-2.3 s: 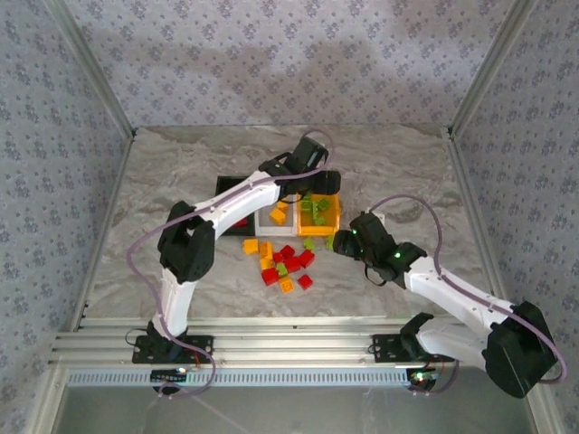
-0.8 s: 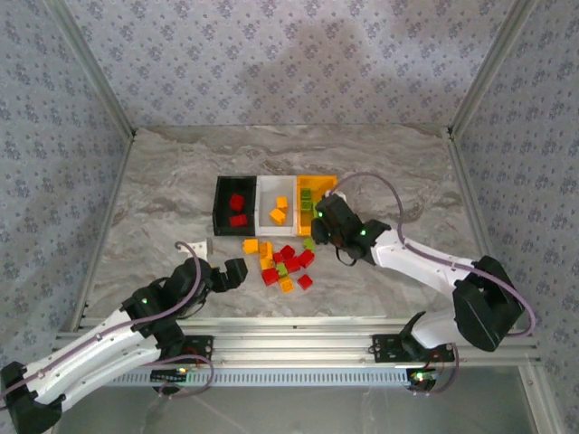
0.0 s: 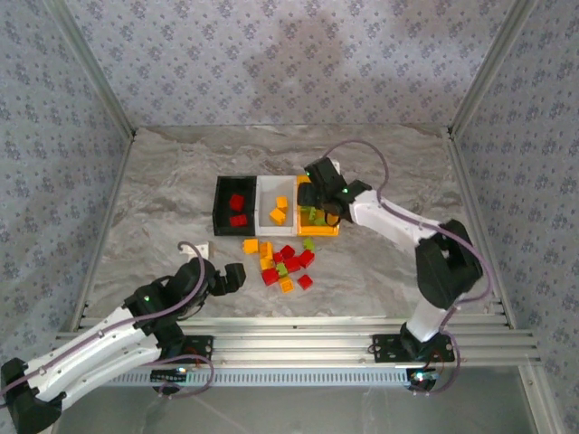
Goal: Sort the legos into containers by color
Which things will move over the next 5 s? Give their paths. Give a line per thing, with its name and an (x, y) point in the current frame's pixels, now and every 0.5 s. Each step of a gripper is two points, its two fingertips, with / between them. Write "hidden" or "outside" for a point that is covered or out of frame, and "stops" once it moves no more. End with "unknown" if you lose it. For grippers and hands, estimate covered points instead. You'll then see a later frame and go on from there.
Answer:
red lego brick: (305, 281) hidden hidden hidden hidden hidden (229, 212) stops
robot's left gripper: (210, 272)/(240, 267) (207, 267)/(237, 264) (205, 268)/(235, 264) (204, 268)/(234, 263) (202, 271)/(232, 265) (204, 277)/(233, 270) (205, 277)/(233, 271) (214, 267)/(244, 263) (250, 268)/(273, 270) (245, 273)/(262, 275) (240, 273)/(266, 276)
robot's right gripper: (305, 194)/(329, 196) (305, 268)/(329, 262) (301, 283)/(321, 275) (308, 281)/(317, 277) (260, 233)/(268, 230) (228, 200)/(238, 197) (225, 194)/(248, 190) (257, 219)/(283, 212) (309, 247)/(335, 245) (315, 245)/(341, 243) (316, 244)/(342, 243)

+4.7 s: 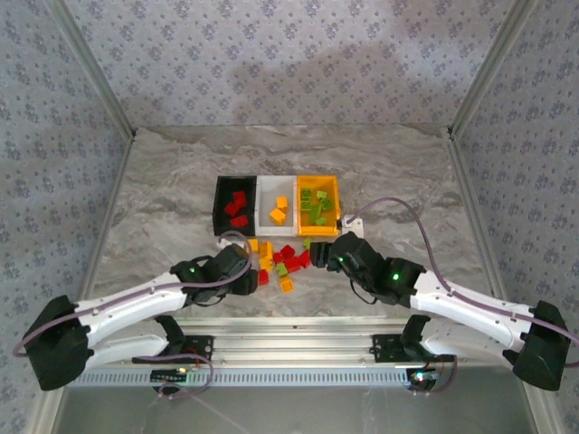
red lego brick: (261, 278) hidden hidden hidden hidden (240, 211) stops
red lego brick: (306, 259) (306, 259) (306, 259) (306, 259) (306, 259) (306, 259) (306, 259) (309, 260) (321, 266) hidden hidden
robot's left gripper: (233, 277)/(252, 278) (249, 272)/(273, 275) (249, 275)/(262, 277) (230, 220)/(243, 218) (226, 198)/(243, 194) (230, 189)/(261, 182) (230, 255)/(260, 253) (221, 265)/(250, 259) (218, 266)/(247, 261) (211, 268)/(240, 261) (204, 275)/(233, 267)
robot's right gripper: (315, 245)/(342, 243) (318, 245)/(345, 243) (321, 244)/(347, 243) (322, 245)/(348, 244) (323, 247)/(350, 247) (321, 251)/(348, 252) (302, 250)/(328, 249) (306, 250)/(326, 253) (312, 256)/(337, 257) (315, 261)/(327, 261) (239, 212)/(251, 209)

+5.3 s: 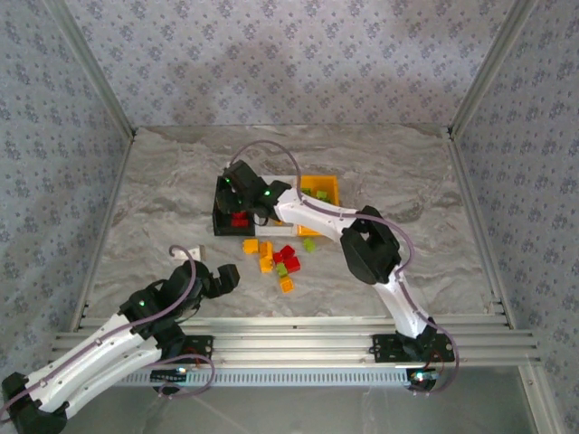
orange lego brick: (266, 264) (266, 264) hidden hidden hidden hidden hidden (281, 209) stops
robot's left gripper: (205, 278)/(233, 270) (216, 275)/(245, 269) (251, 261)/(268, 261) (260, 263)/(267, 263) (260, 239)/(266, 238) (274, 202)/(283, 202) (269, 197)/(301, 197) (240, 253)/(270, 252) (223, 269)/(250, 263) (219, 270)/(248, 265) (215, 275)/(243, 268)
robot's right gripper: (224, 200)/(238, 197) (234, 194)/(258, 188) (291, 229)/(315, 227) (305, 230)/(330, 229) (311, 234)/(335, 234) (315, 240)/(340, 241) (312, 249)/(338, 249) (303, 247)/(324, 246) (303, 242)/(312, 241) (310, 221)/(317, 221) (314, 198)/(327, 200)

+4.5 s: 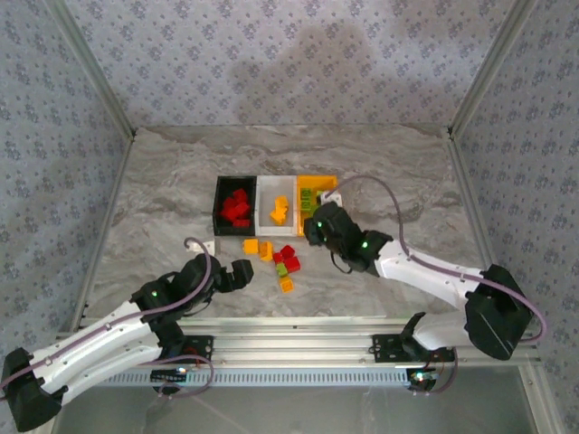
red lego brick: (291, 264) (291, 264) hidden hidden hidden hidden hidden hidden hidden hidden (228, 193)
robot's left gripper: (219, 270)/(248, 265) (215, 275)/(243, 268) (212, 276)/(240, 269) (211, 277)/(239, 270) (211, 277)/(239, 270) (210, 278)/(237, 270) (198, 277)/(227, 268) (197, 278)/(225, 269) (201, 278)/(230, 269) (245, 276)/(274, 277) (275, 281)/(298, 285)
robot's right gripper: (309, 223)/(316, 222) (314, 198)/(326, 200) (289, 230)/(314, 227) (288, 263)/(309, 259) (303, 261)/(326, 259) (301, 260)/(317, 258) (260, 230)/(272, 227) (228, 197)/(240, 195) (229, 190)/(253, 186) (286, 223)/(312, 221) (325, 234)/(351, 235)

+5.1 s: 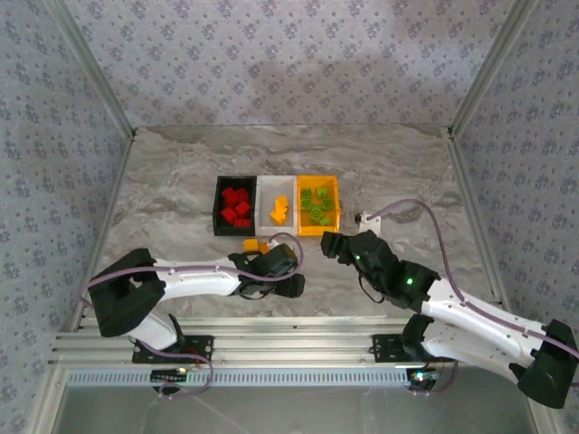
orange lego brick: (281, 209) (281, 209) (281, 209) (281, 209) (270, 208) hidden (270, 208) stops
robot's left gripper: (275, 280)/(298, 285) (278, 281)/(289, 284) (257, 261)/(267, 262) (268, 205)/(278, 205) (271, 187)/(293, 185) (251, 200)/(281, 198) (213, 263)/(241, 257) (207, 265)/(236, 258) (207, 267)/(235, 259) stops
robot's right gripper: (328, 233)/(354, 235) (330, 234)/(357, 236) (331, 233)/(357, 236) (333, 234)/(359, 237) (332, 235)/(359, 238) (308, 253)/(335, 251) (271, 269)/(294, 262) (278, 271)/(288, 268) (284, 254)/(291, 252) (315, 205)/(323, 205) (306, 190)/(327, 192)

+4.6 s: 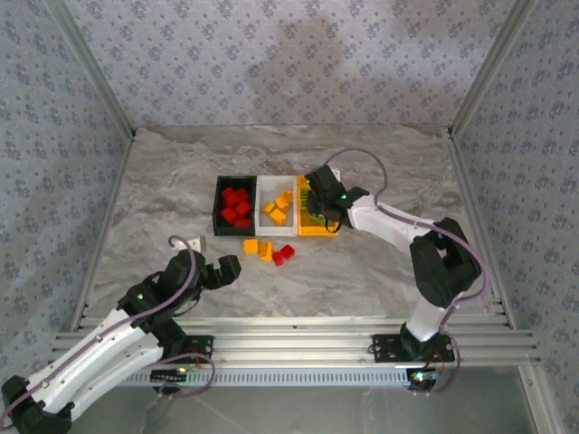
orange lego brick: (251, 246) hidden hidden hidden hidden hidden hidden hidden (284, 215) stops
orange lego brick: (266, 250) (266, 250) (266, 250) (266, 250) (266, 250) (266, 250) (266, 250) (266, 250) hidden (260, 262) (258, 267)
robot's left gripper: (207, 269)/(235, 261) (210, 271)/(239, 264) (231, 249)/(258, 249) (239, 246)/(257, 247) (249, 245)/(262, 247) (267, 201)/(279, 201) (268, 194)/(299, 194) (234, 239)/(264, 239) (198, 264)/(227, 258) (193, 267)/(223, 262) (191, 268)/(220, 262)
robot's right gripper: (314, 202)/(323, 203) (304, 190)/(326, 192) (308, 210)/(330, 211) (311, 208)/(334, 209) (318, 216)/(341, 218) (324, 241)/(346, 243) (316, 249)/(341, 250) (291, 256)/(315, 254) (259, 248)/(276, 244) (251, 250)/(268, 245) (240, 265)/(260, 256)

